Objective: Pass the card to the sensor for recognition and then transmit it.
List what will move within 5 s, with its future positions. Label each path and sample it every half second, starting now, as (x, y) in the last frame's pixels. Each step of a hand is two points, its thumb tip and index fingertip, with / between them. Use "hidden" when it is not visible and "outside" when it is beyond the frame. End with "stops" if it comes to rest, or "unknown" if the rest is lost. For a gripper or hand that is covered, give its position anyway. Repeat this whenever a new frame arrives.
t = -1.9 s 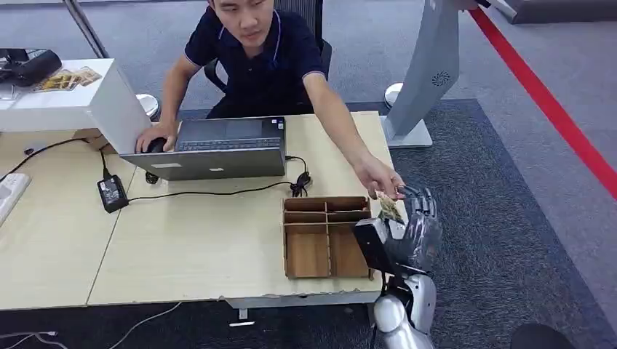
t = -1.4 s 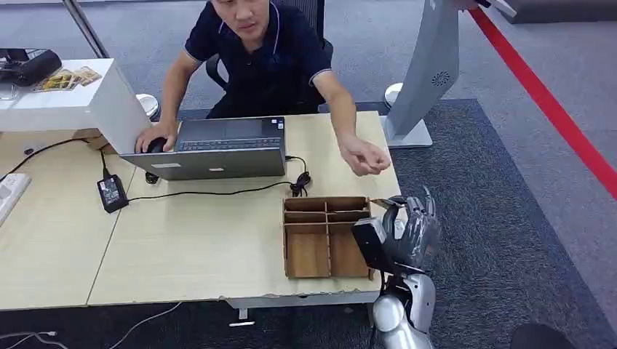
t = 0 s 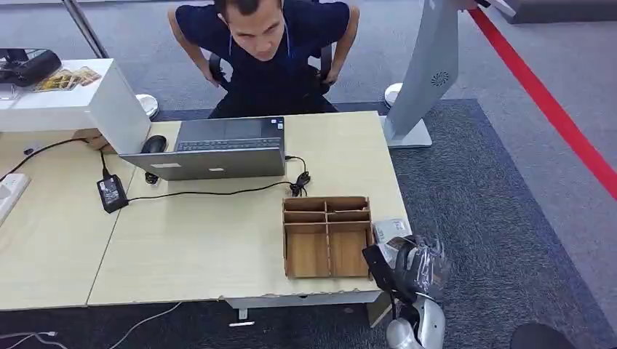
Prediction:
yellow picture card: (399, 245) (397, 242) (391, 228) (378, 214) (365, 200) (362, 199) (353, 170) (345, 142) (339, 131) (336, 130) (334, 129)
robot hand: (401, 248)/(398, 239) (400, 245)/(397, 237) (399, 232)/(393, 225) (384, 217)/(379, 210) (369, 202)/(364, 195) (365, 201)/(361, 193) (358, 205)/(369, 180) (350, 209)/(378, 168) (345, 211)/(379, 163) (343, 211)/(374, 164) (340, 212)/(370, 164)
human hand on the left: (218, 81)/(213, 88) (204, 103)/(203, 110) (209, 93)/(203, 104) (186, 109)/(172, 120) (162, 126)/(141, 136) (162, 125)/(140, 137) (162, 125)/(140, 137) (161, 125)/(140, 137) (163, 128)/(142, 137) (167, 132)/(145, 138) (171, 136)/(147, 139)
human hand on the right: (324, 81)/(326, 89) (335, 97)/(337, 103) (332, 97)/(338, 102) (339, 136)/(357, 143) (347, 174)/(376, 183) (342, 196)/(373, 187) (334, 171)/(359, 170) (326, 147)/(344, 152) (324, 136)/(336, 144) (326, 134)/(333, 142) (327, 132)/(331, 140)

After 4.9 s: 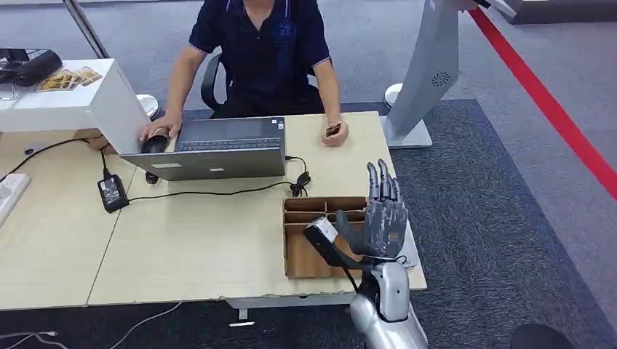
robot hand: (340, 212)/(370, 164) (339, 213)/(367, 165) (337, 214)/(364, 165) (338, 216)/(364, 166) (346, 220)/(369, 172) (348, 224)/(369, 176) (346, 223)/(365, 174) (345, 223)/(363, 173) (343, 220)/(362, 171) (344, 215)/(362, 165) (348, 216)/(367, 165)
human hand on the left: (171, 136)/(148, 139) (170, 138)/(147, 141) (169, 140)/(146, 143) (169, 142)/(146, 144) (169, 148)/(152, 151) stops

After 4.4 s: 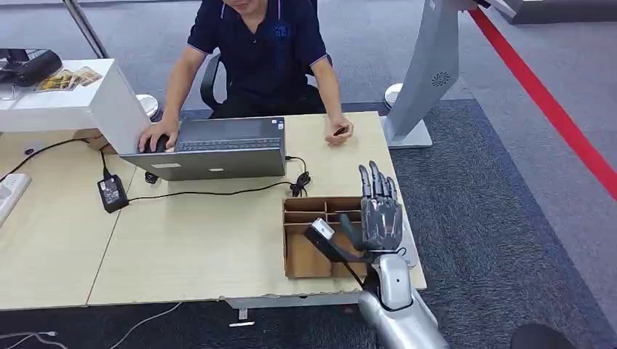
yellow picture card: (339, 131) (339, 131) (339, 131) (333, 115) (311, 47) (326, 29) (330, 31) (327, 31) (324, 31) stops
robot hand: (343, 215)/(362, 166) (347, 215)/(366, 164) (352, 218)/(371, 166) (352, 217)/(368, 165) (351, 217)/(364, 165) (351, 216)/(363, 165) (351, 217)/(358, 166) (352, 218)/(354, 168) (354, 220)/(350, 169) (355, 221)/(347, 171) (358, 220)/(344, 172)
human hand on the right: (332, 134)/(336, 139) (332, 134)/(336, 139) (332, 134)/(336, 139) (325, 114)/(330, 117) (303, 35)/(309, 26) (319, 30)/(328, 20) (323, 33)/(333, 21) (321, 33)/(330, 21) (318, 33)/(327, 21) stops

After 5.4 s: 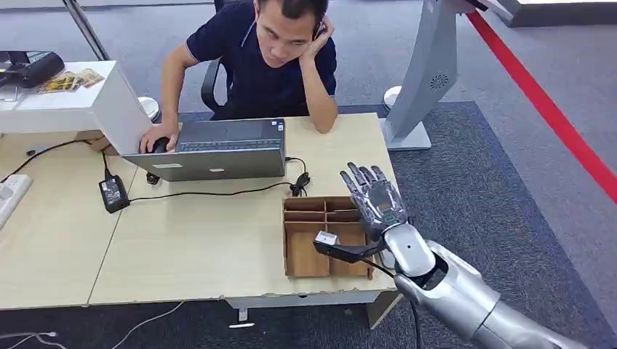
yellow picture card: (320, 29) (320, 29) (319, 29) (317, 29) (316, 29) (316, 29) (309, 31) (304, 67) (363, 134) (377, 143) (377, 143)
robot hand: (361, 220)/(342, 173) (360, 219)/(340, 172) (359, 219)/(337, 172) (355, 224)/(333, 177) (354, 221)/(337, 172) (353, 213)/(344, 161) (351, 217)/(340, 166) (348, 222)/(336, 172) stops
human hand on the right: (315, 31)/(324, 18) (315, 31)/(323, 18) (314, 31)/(323, 17) (312, 31)/(321, 17) (311, 31)/(321, 17) (311, 31)/(321, 17) (304, 32)/(312, 19) (298, 62)/(303, 55) (358, 137)/(372, 143) (371, 147)/(385, 150) (371, 147)/(385, 150)

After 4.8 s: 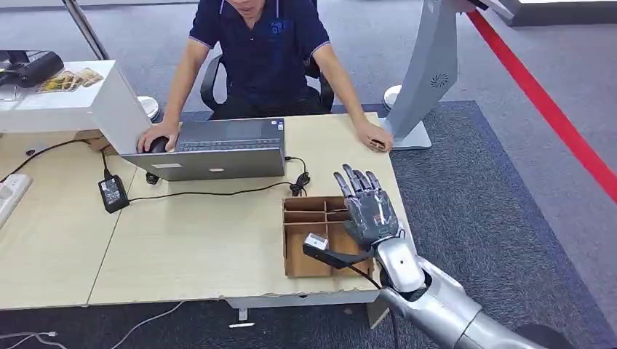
robot hand: (347, 224)/(335, 174) (346, 223)/(335, 174) (348, 221)/(340, 171) (351, 218)/(348, 167) (354, 217)/(353, 167) (348, 219)/(347, 170) (343, 219)/(341, 174) (342, 217)/(339, 178) (341, 217)/(339, 179) (344, 218)/(340, 182) (345, 218)/(341, 185)

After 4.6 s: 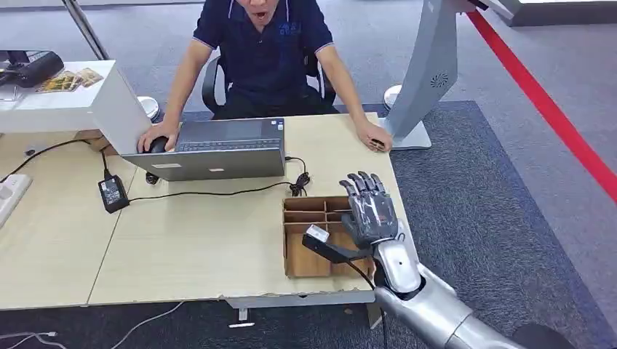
yellow picture card: (377, 143) (377, 143) (377, 143) (377, 143) (377, 143) (377, 143) (385, 130) (397, 110) (410, 90) (404, 102) (399, 114)
thin card: (349, 211) (349, 211) (349, 211) (349, 211) (349, 211) (350, 209) (388, 187) (451, 152) (513, 117) (474, 126) (436, 136)
robot hand: (344, 218)/(340, 182) (345, 218)/(342, 186) (346, 218)/(343, 188) (346, 218)/(343, 188) (347, 218)/(344, 190) (349, 215)/(347, 196) (390, 193)/(389, 180) (456, 159)/(455, 149) (522, 125)/(521, 117) (481, 134)/(480, 125) (441, 143)/(440, 134)
human hand on the right: (371, 147)/(385, 150) (371, 147)/(385, 150) (371, 147)/(385, 150) (371, 147)/(385, 150) (371, 147)/(385, 150) (371, 147)/(385, 150) (379, 132)/(394, 137) (393, 108)/(411, 114) (407, 84)/(427, 92) (397, 102)/(420, 107) (386, 120)/(412, 123)

